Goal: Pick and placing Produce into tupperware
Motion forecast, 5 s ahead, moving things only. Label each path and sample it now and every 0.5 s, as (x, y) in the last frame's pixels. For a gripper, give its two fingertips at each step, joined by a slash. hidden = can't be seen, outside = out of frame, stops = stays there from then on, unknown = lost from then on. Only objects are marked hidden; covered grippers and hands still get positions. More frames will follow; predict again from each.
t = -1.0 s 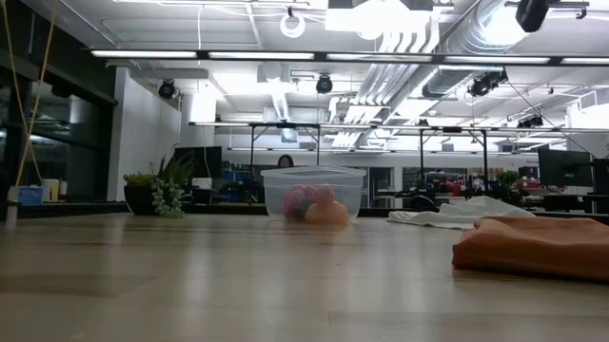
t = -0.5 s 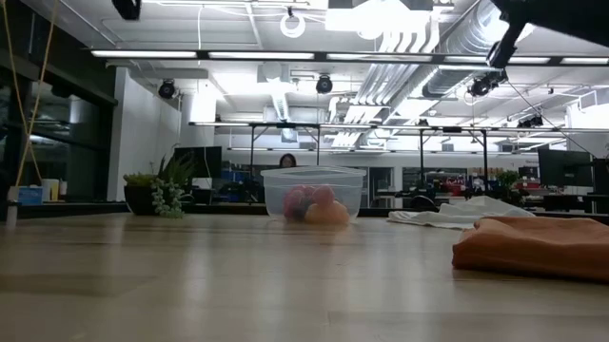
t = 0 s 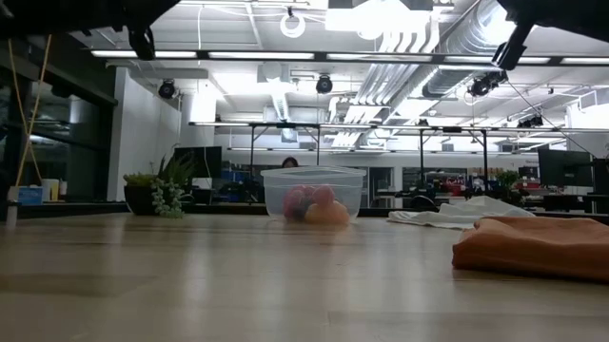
robot's left gripper: outside (181, 23)/(181, 23) (178, 39)/(178, 39) (178, 95)/(178, 95) (159, 128)/(159, 128) (125, 87)/(125, 86) (125, 74)/(125, 74) stops
robot's right gripper: outside outside outside outside outside outside outside outside (484, 13)/(484, 13) (472, 68)/(472, 68) (479, 92)/(479, 92)

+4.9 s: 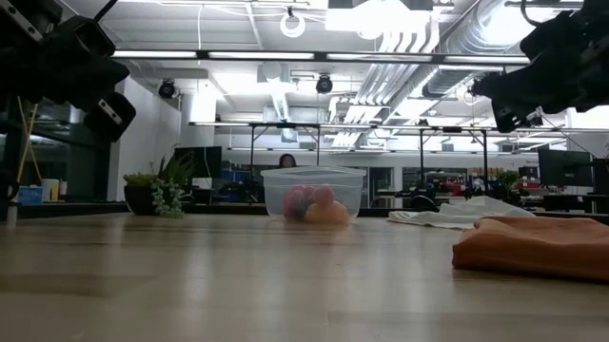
robot's right gripper: (479, 92)/(479, 92) (480, 105)/(480, 105) (479, 111)/(479, 111) stops

